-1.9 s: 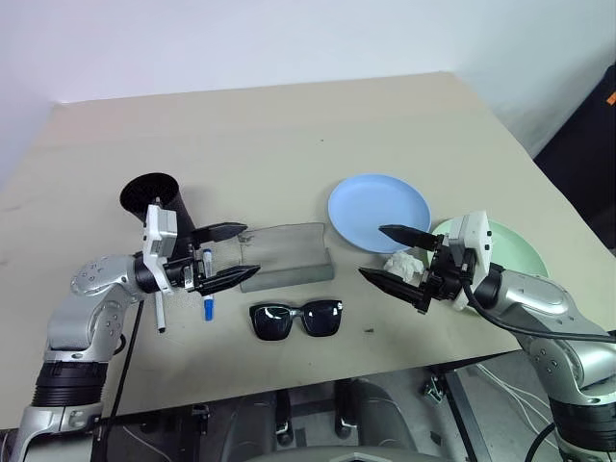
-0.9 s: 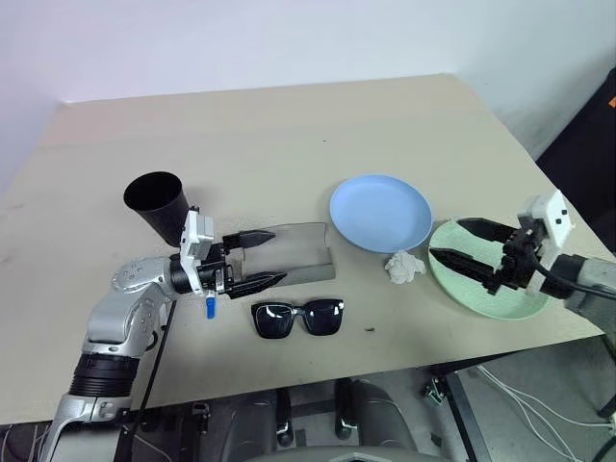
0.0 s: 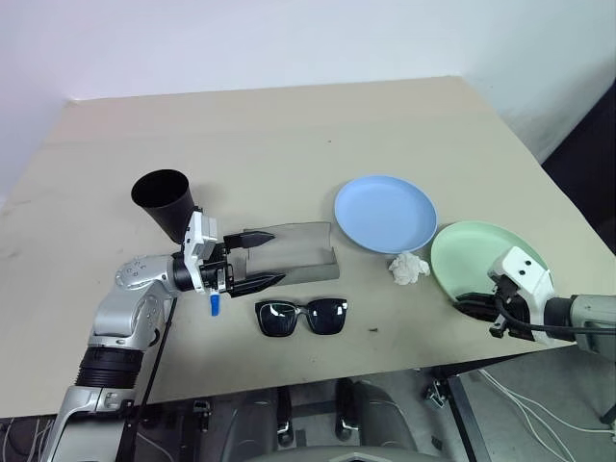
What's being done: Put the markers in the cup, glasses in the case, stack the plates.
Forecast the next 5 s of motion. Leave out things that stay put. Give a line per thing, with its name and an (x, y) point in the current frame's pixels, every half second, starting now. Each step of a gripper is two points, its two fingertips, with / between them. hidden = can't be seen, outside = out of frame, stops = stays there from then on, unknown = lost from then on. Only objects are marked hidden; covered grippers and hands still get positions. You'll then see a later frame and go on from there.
green plate: (492, 270) (495, 258) (469, 208) (418, 186) (387, 206) stops
crumpled white tissue: (409, 268) (409, 268) (409, 268) (409, 268) (409, 268) (409, 268) (409, 268) (407, 267) (408, 266) (404, 222) (391, 205)
left gripper: (275, 236)/(286, 275) (278, 229)/(290, 266) (279, 225)/(291, 261) (279, 223)/(292, 259) (277, 222)/(291, 259) (275, 218)/(290, 254) (270, 215)/(287, 251) stops
right gripper: (455, 297)/(452, 305) (473, 281)/(471, 287) (454, 234)/(452, 239) (405, 212)/(403, 217) (377, 231)/(374, 240) (382, 217)/(372, 244) (419, 215)/(400, 250) (430, 248)/(410, 278) (415, 252)/(401, 270) (410, 222)/(407, 226) (402, 200)/(392, 211)

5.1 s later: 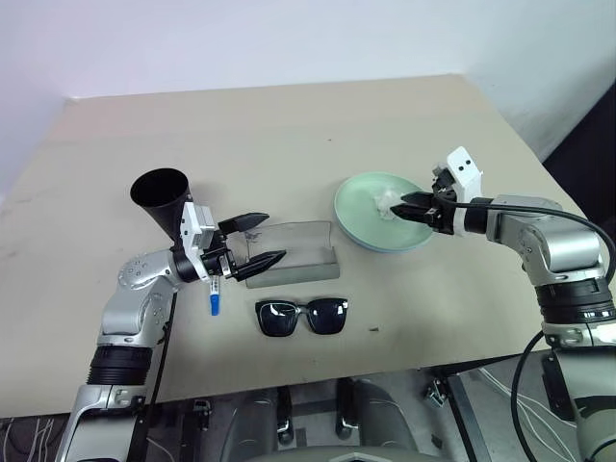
green plate: (385, 210) (383, 210) (382, 210) (379, 209) (376, 209) (374, 208) (376, 208) (375, 208) stops
black sunglasses: (301, 317) (300, 317) (300, 318) (298, 321) (297, 324) (296, 283) (295, 261) (274, 252) (275, 254) (276, 259) (277, 261)
gray glasses case: (291, 254) (289, 254) (288, 254) (285, 254) (283, 253) stops
black-capped marker: hidden (165, 296) (164, 297) (161, 297) (159, 298) (156, 300) stops
blue-capped marker: (215, 280) (214, 280) (213, 280) (210, 281) (208, 281) (205, 283) stops
left gripper: (269, 216)/(287, 252) (256, 219)/(273, 256) (247, 219)/(265, 255) (251, 217)/(269, 254) (255, 215)/(273, 253) (253, 211)/(273, 249) (216, 219)/(240, 253) (186, 228)/(213, 262) (184, 241)/(213, 276) (179, 244)/(206, 279) (182, 244)/(208, 279)
right gripper: (400, 197)/(390, 209) (377, 207)/(361, 234) (331, 250)/(326, 278) (318, 277)/(314, 296) (305, 303)/(302, 315) (303, 268)/(300, 279) (300, 248)/(298, 257) (280, 242)/(278, 251) (281, 245)/(279, 253) (279, 250)/(279, 262) (267, 230)/(274, 262)

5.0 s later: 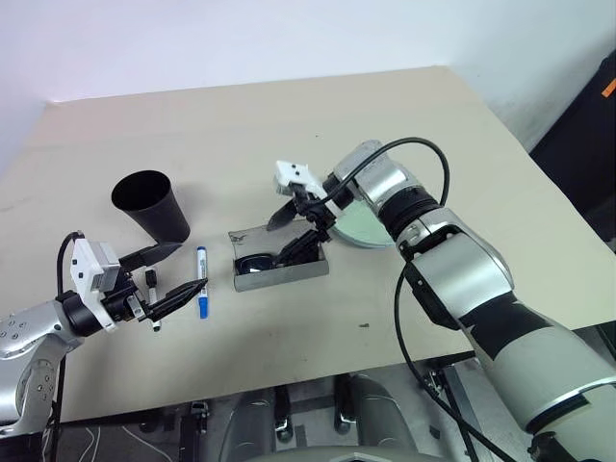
green plate: (371, 206) (371, 206) (363, 205) (364, 206) (363, 206) (363, 206) (362, 206) (362, 206) (360, 205) (354, 204) (361, 206)
crumpled white tissue: hidden (380, 192) hidden (374, 190) hidden hidden hidden hidden hidden (362, 189) hidden
gray glasses case: (278, 255) (278, 255) (272, 256) (273, 265) (272, 268) (272, 268) (272, 268) (272, 268) (270, 267) (265, 266) (271, 267)
black-capped marker: (153, 300) (152, 300) (146, 304) (148, 303) (146, 303) (145, 303) (145, 304) (144, 304) (140, 302) (126, 302) hidden
blue-capped marker: (202, 283) (201, 283) (195, 285) stops
left gripper: (182, 244)/(208, 279) (180, 241)/(206, 275) (182, 236)/(208, 269) (179, 237)/(205, 270) (144, 248)/(178, 274) (89, 268)/(134, 282) (102, 278)/(147, 288) (115, 289)/(161, 293) (122, 293)/(157, 294) (124, 294)/(130, 294) (47, 187)/(49, 187)
right gripper: (267, 229)/(273, 262) (266, 170)/(261, 185) (275, 206)/(274, 210) (270, 249)/(269, 253) (274, 233)/(272, 243) (284, 193)/(282, 210) (292, 188)/(286, 215) (299, 183)/(290, 221) (305, 180)/(292, 221) (308, 176)/(295, 218) (309, 174)/(295, 215)

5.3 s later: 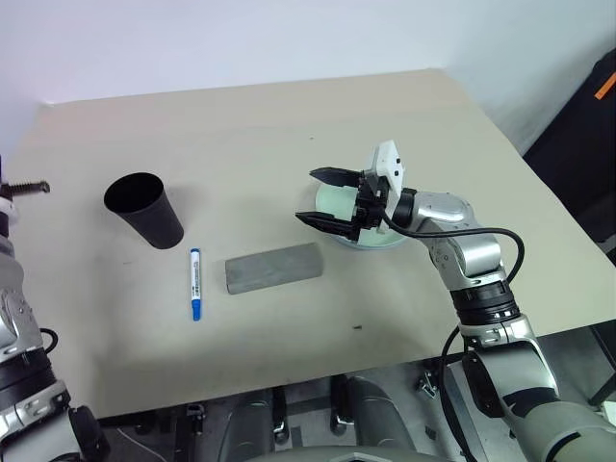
black-capped marker: hidden (88, 109) (127, 146) (133, 162) hidden hidden hidden hidden hidden hidden hidden
blue-capped marker: (195, 284) (195, 284) (196, 283) (196, 283) (197, 283) (197, 282) (197, 281) (196, 281) (196, 281) (192, 281) (181, 278)
left gripper: (0, 123)/(0, 123) (82, 100)/(92, 100) (123, 140)/(132, 140) (129, 155)/(138, 155) (110, 151)/(138, 156) (90, 146)/(138, 157) (118, 178)/(170, 189) (140, 230)/(191, 232) (159, 269)/(205, 268) (186, 277)/(196, 275) (179, 274)/(188, 274)
right gripper: (309, 172)/(295, 214) (319, 164)/(302, 206) (327, 165)/(309, 206) (330, 162)/(312, 203) (330, 161)/(312, 202) (330, 161)/(313, 201) (327, 155)/(311, 195) (324, 153)/(309, 193) (325, 154)/(310, 194) (326, 157)/(311, 197) (329, 162)/(313, 201)

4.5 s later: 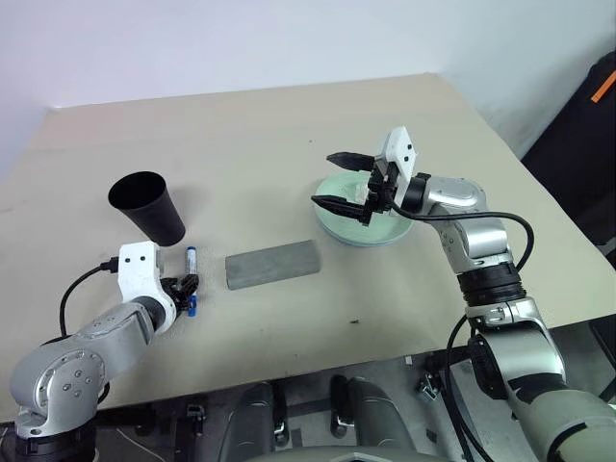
blue-capped marker: (192, 281) (181, 278) (200, 212) (160, 153) (119, 95) (104, 120) (112, 140) (121, 146) (143, 185) (154, 218) (153, 218)
left gripper: (186, 277)/(196, 275) (179, 274)/(188, 274) (196, 209)/(207, 211) (155, 153)/(167, 155) (114, 97)/(128, 99) (100, 120)/(112, 121) (108, 140)/(119, 141) (117, 146)/(128, 147) (109, 142)/(137, 148) (96, 143)/(144, 154) (122, 188)/(159, 206)
right gripper: (326, 157)/(311, 197) (329, 162)/(313, 201) (329, 164)/(314, 205) (324, 173)/(313, 218) (319, 183)/(312, 231) (321, 186)/(311, 233) (324, 186)/(313, 232) (326, 187)/(314, 233) (327, 185)/(315, 231) (329, 185)/(317, 231) (340, 193)/(328, 236)

